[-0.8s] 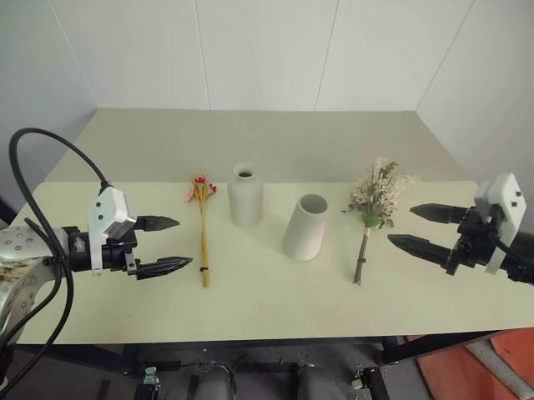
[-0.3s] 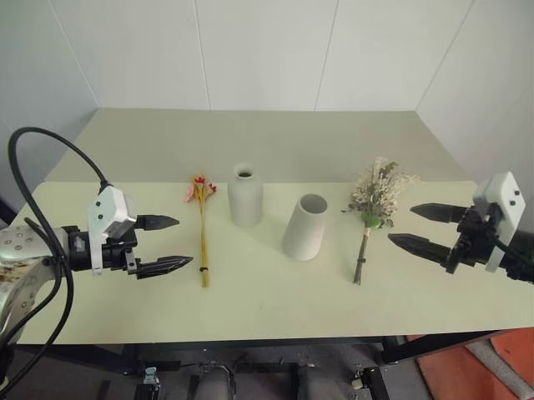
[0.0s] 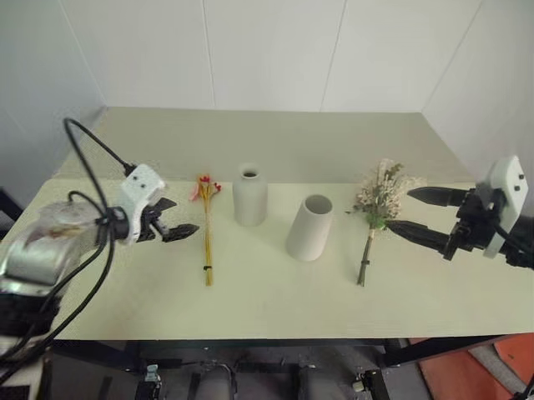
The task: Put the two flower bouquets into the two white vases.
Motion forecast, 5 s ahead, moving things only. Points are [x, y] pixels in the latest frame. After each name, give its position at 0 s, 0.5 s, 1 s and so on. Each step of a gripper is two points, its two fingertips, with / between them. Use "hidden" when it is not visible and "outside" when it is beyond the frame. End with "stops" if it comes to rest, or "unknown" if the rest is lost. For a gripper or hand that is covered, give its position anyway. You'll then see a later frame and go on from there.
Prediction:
yellow wheat bouquet with red flowers: [203, 222] [203, 222] [189, 218] [185, 85] [224, 56] [257, 63] [258, 67] [260, 71] [260, 93] [258, 115] [257, 123]
cream bouquet with pink roses: [373, 210] [373, 210] [373, 210] [373, 210] [373, 210] [373, 210] [373, 210] [373, 210] [373, 210] [373, 210] [375, 184]
left gripper: [177, 204]/[199, 227] [195, 216]/[216, 227] [188, 210]/[197, 215] [184, 72]/[190, 73] [223, 55]/[229, 56] [256, 70]/[261, 72] [257, 75]/[263, 77] [259, 79]/[264, 81] [252, 108]/[258, 115] [220, 162]/[225, 196] [207, 187]/[211, 232]
right gripper: [406, 193]/[384, 223] [398, 186]/[379, 222] [397, 187]/[381, 225] [389, 189]/[372, 225] [386, 191]/[366, 227] [384, 191]/[364, 227] [384, 190]/[363, 225] [383, 188]/[361, 222] [381, 192]/[359, 223] [376, 219]/[352, 234] [372, 209]/[351, 214]

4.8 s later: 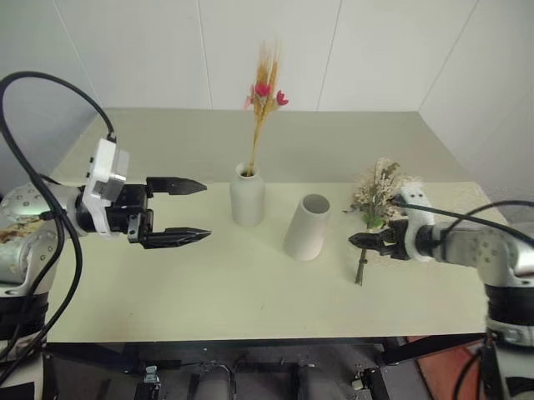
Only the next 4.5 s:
yellow wheat bouquet with red flowers: [259, 123] [254, 122] [249, 121] [248, 121] [248, 121] [247, 121] [247, 121] [248, 121] [251, 121] [255, 123]
cream bouquet with pink roses: [373, 210] [378, 146] [383, 82] [345, 66] [323, 79] [327, 72] [329, 77] [323, 109] [326, 120] [330, 122]
left gripper: [207, 188]/[211, 233] [207, 186]/[211, 230] [207, 185]/[212, 228] [200, 180]/[207, 222] [190, 176]/[199, 216] [191, 175]/[200, 215] [192, 176]/[201, 216] [193, 178]/[201, 218] [189, 186]/[198, 224] [179, 198]/[190, 236]
right gripper: [372, 234]/[349, 239] [372, 172]/[354, 176] [371, 111]/[360, 112] [334, 99]/[325, 101] [313, 115]/[304, 116] [314, 108]/[305, 110] [317, 117]/[305, 117] [328, 166]/[306, 172] [371, 202]/[343, 222] [421, 215]/[396, 242]

